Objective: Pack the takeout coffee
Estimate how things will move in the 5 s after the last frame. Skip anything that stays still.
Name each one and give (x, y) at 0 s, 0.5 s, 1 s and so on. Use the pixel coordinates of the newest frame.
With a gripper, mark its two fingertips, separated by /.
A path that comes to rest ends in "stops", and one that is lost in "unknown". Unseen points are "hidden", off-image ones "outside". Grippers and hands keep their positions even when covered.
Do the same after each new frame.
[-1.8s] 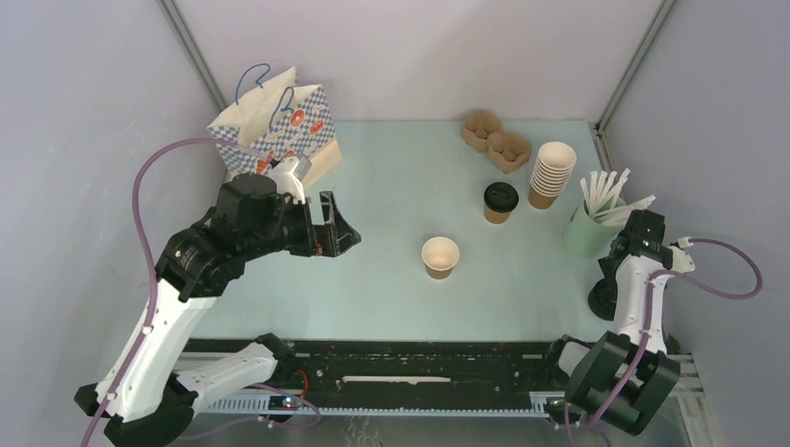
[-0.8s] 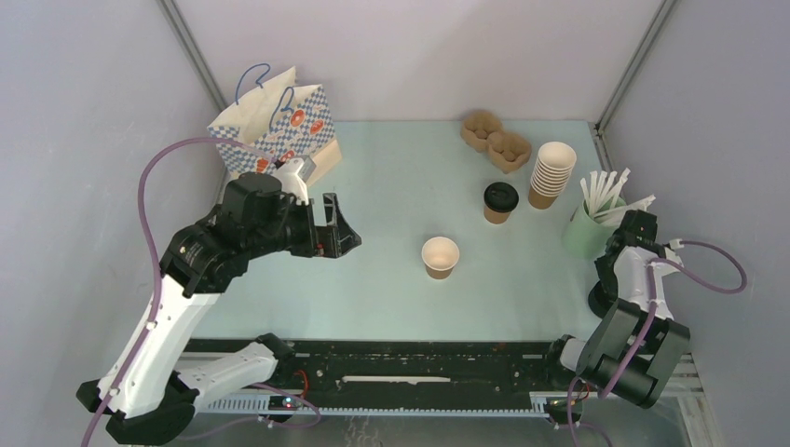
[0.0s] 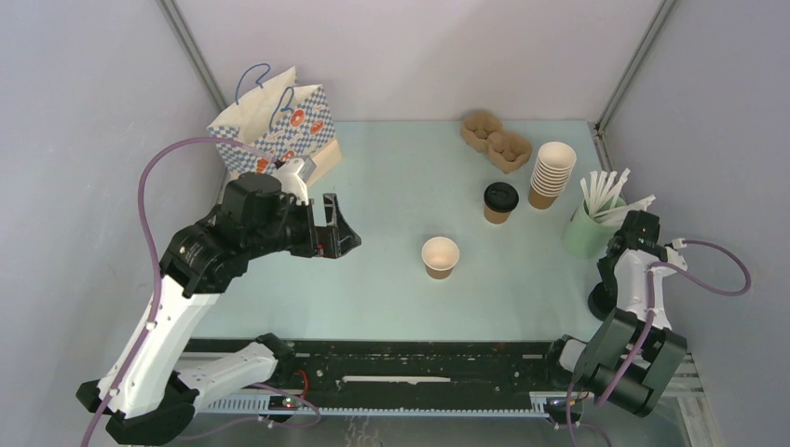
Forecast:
robot's right gripper: (608, 283)/(608, 285) (601, 279)/(610, 293) (595, 280)/(604, 292) (597, 285)/(604, 295) (604, 289)/(604, 289) (604, 291)/(604, 291) (606, 289)/(606, 289) (600, 288)/(606, 299) (592, 291)/(594, 294) (594, 290)/(600, 299) (600, 293)/(607, 304)

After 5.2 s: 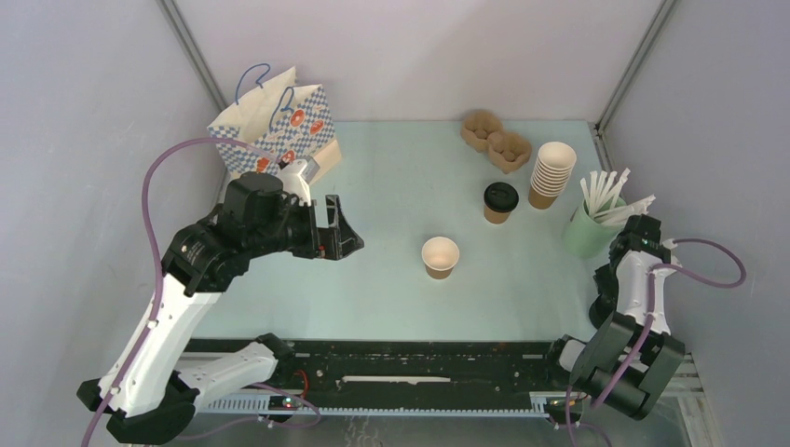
black cup lid: (606, 311) (602, 307) (601, 308) (590, 304) (562, 291) (552, 288) stops
stack of black lids: (607, 314) (604, 310) (603, 311) (591, 306) (562, 292) (552, 289) stops
robot's left gripper: (328, 238)/(362, 242) (328, 239)/(362, 242) (329, 239)/(362, 242) (329, 239)/(362, 242) (330, 243)/(363, 246) (325, 248)/(358, 252) (376, 251)/(406, 264) (484, 284)/(510, 306) (510, 312)/(525, 321) (519, 293)/(536, 298) (522, 287)/(536, 291)
robot's right gripper: (603, 295)/(605, 298) (600, 289)/(600, 289) (601, 290)/(601, 290) (594, 287)/(594, 287) (558, 274)/(558, 274) (524, 275)/(535, 282) (528, 274)/(536, 279) (534, 276)/(535, 277) stops

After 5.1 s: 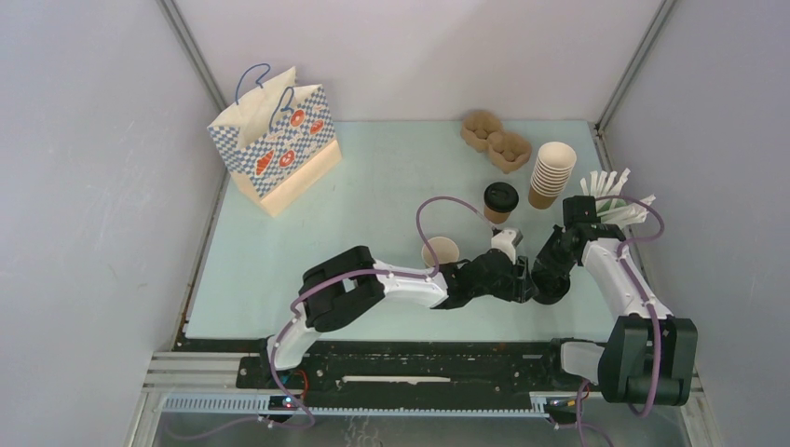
black cup lid: (549, 284) (549, 284) (548, 284) (548, 284) (549, 283) (549, 282) (550, 282) (551, 282) (552, 282) (553, 283) (520, 259)
robot's left gripper: (522, 286)/(537, 289) (523, 286)/(535, 289) (517, 284)/(532, 287) (513, 287)/(527, 289) (513, 285)/(532, 288) (511, 281)/(530, 283) (510, 281)/(530, 282) (512, 280)/(533, 281) (512, 279)/(534, 280) (513, 264)/(540, 271) (481, 240)/(507, 258)
robot's right gripper: (535, 270)/(537, 271) (535, 270)/(536, 271) (535, 269)/(536, 270) (534, 270)/(535, 271) (532, 267)/(539, 272) (532, 267)/(538, 272) (533, 270)/(536, 272) (536, 268)/(536, 268) (538, 266)/(538, 266) (552, 265)/(552, 265) (522, 253)/(522, 253)

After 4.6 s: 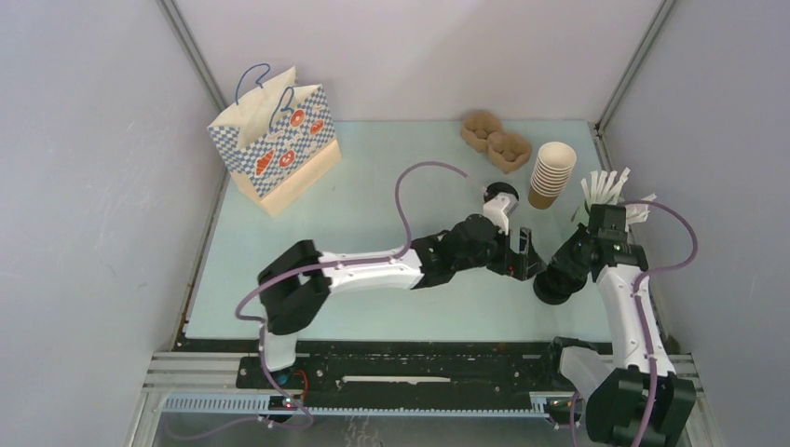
black cup lid: (553, 284) (508, 250) (469, 240) (431, 230) (419, 227) (417, 227) (421, 229) (432, 230) (441, 234) (438, 250) (438, 253)
robot's left gripper: (516, 255)/(544, 265) (438, 230)/(464, 247) (392, 222)/(406, 225) (412, 223)/(415, 224) (416, 226)/(417, 227) (413, 228)/(417, 228) (413, 229)/(418, 229) (403, 228)/(424, 230) (427, 222)/(454, 233) (427, 237)/(450, 251) (429, 240)/(451, 255)
robot's right gripper: (553, 262)/(553, 262) (495, 246)/(495, 246) (437, 233)/(437, 233) (424, 230)/(424, 230) (422, 229)/(422, 229) (421, 231)/(421, 231) (424, 232)/(423, 230) (477, 227)/(491, 228) (506, 239)/(535, 240) stops

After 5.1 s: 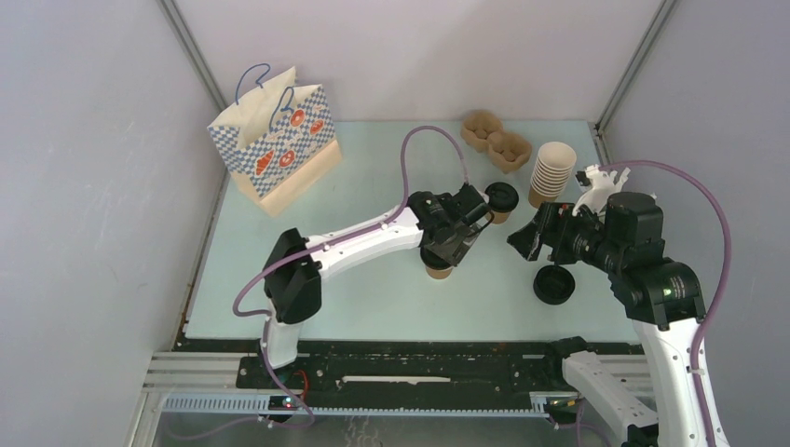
robot's left gripper: (429, 241)/(451, 257) (431, 242)/(453, 258) (433, 241)/(455, 256) (430, 242)/(452, 258) (428, 236)/(458, 257) (382, 234)/(414, 232) (407, 252)/(430, 242) (408, 260)/(430, 252) stops
robot's right gripper: (509, 237)/(540, 237) (510, 237)/(541, 236) (510, 237)/(542, 236) (511, 237)/(542, 236) (510, 238)/(541, 237) (478, 239)/(500, 246) (452, 246)/(464, 257) (448, 251)/(458, 261) (449, 255)/(456, 263) (448, 253)/(460, 263) (447, 263)/(456, 270)

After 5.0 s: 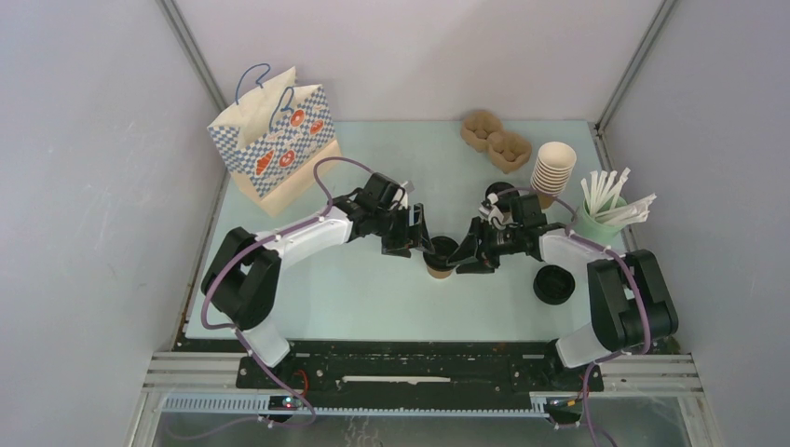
brown paper cup: (439, 258) (442, 258) (444, 258) (444, 257) (443, 256) (438, 259) (427, 281) (437, 309) (452, 342) (454, 342) (455, 296)
black cup lid: (441, 253) (443, 253) (446, 252) (445, 252) (444, 251) (440, 253) (434, 278) (451, 300) hidden hidden hidden
robot's left gripper: (411, 256)/(433, 252) (413, 256)/(434, 253) (415, 257)/(436, 254) (416, 256)/(437, 253) (416, 257)/(437, 254) (416, 257)/(437, 254) (414, 239)/(442, 236) (381, 268)/(410, 265) (411, 288)/(440, 295) (408, 282)/(437, 289) (386, 264)/(418, 272)
robot's right gripper: (447, 263)/(456, 270) (450, 262)/(459, 269) (457, 259)/(460, 263) (463, 256)/(467, 261) (460, 256)/(462, 260) (456, 256)/(459, 259) (447, 253)/(454, 259) (447, 264)/(464, 272) (480, 283)/(508, 296) (460, 330)/(486, 338) (455, 322)/(455, 322)

